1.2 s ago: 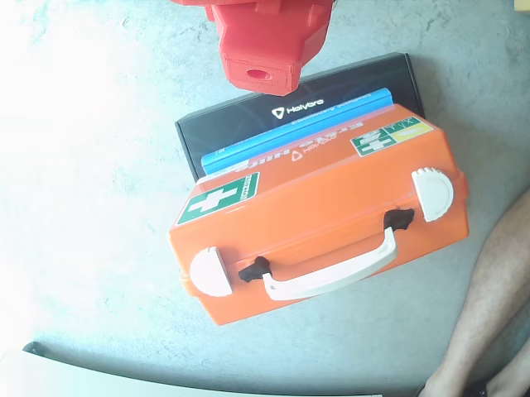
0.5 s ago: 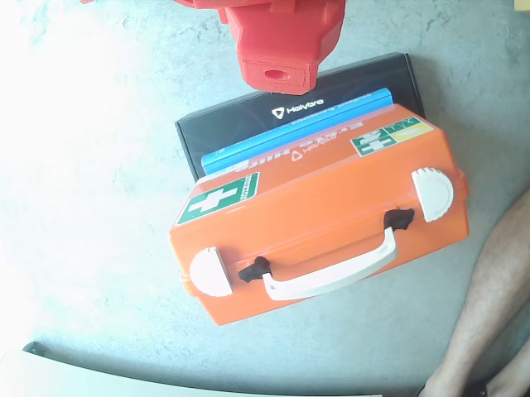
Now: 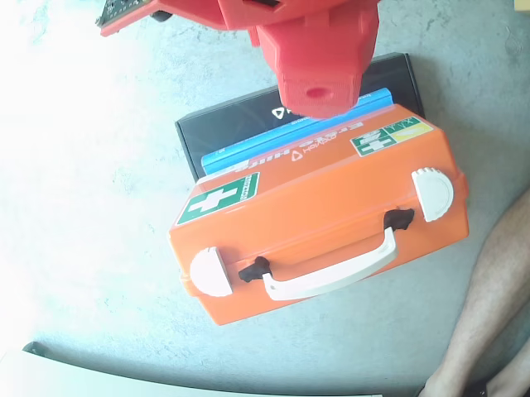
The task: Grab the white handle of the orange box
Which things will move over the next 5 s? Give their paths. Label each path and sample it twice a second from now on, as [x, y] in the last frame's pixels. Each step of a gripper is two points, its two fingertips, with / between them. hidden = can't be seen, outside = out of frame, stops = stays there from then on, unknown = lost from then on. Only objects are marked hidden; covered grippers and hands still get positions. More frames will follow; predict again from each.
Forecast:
orange first-aid box with white handle: [318, 212] [318, 212] [318, 212] [318, 212] [318, 212] [318, 212] [318, 212] [318, 212] [320, 207] [330, 184] [316, 129]
red robot gripper: [320, 111]/[319, 103] [322, 191]/[320, 177] [304, 230]/[303, 208] [314, 238]/[311, 214] [332, 241]/[326, 217] [342, 264]/[334, 232] [340, 288]/[333, 248] [343, 309]/[335, 264] [359, 303]/[348, 264] [353, 256]/[347, 236] [345, 233]/[341, 212]

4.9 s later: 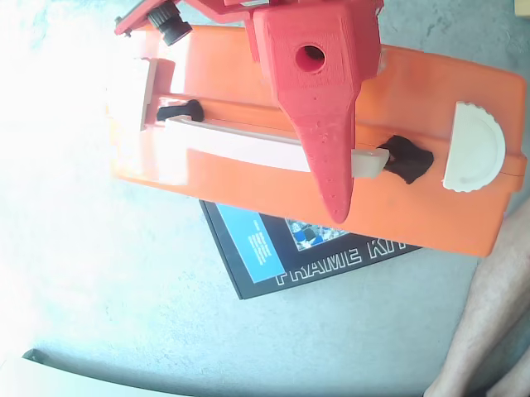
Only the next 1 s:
orange first-aid box with white handle: [316, 136] [316, 101] [310, 111]
red robot gripper: [340, 222]/[336, 203] [366, 276]/[359, 246] [367, 278]/[359, 248]

